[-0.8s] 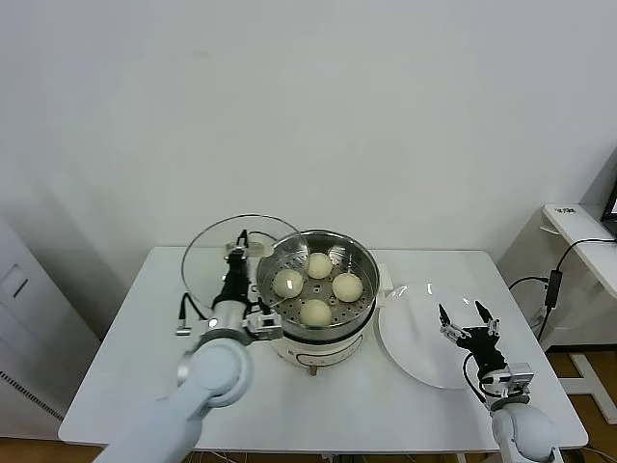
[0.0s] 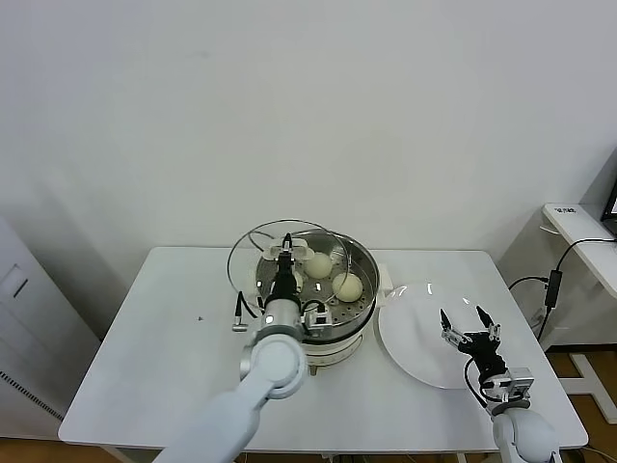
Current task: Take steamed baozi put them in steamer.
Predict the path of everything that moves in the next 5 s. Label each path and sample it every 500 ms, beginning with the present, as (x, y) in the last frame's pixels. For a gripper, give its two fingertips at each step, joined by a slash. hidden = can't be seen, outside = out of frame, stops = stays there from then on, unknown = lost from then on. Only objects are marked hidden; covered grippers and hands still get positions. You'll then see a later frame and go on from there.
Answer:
glass lid with white handle: (288, 267) (310, 267) (312, 272) (315, 276) stops
robot's left gripper: (285, 237)/(285, 239) (306, 236)/(306, 238) (308, 242)/(308, 244) (314, 245)/(314, 247) (311, 248)/(311, 249) (300, 246)/(302, 259) (322, 243)/(341, 277) (239, 207)/(280, 224) (179, 254)/(218, 259) (165, 292)/(203, 295) (169, 306)/(206, 308)

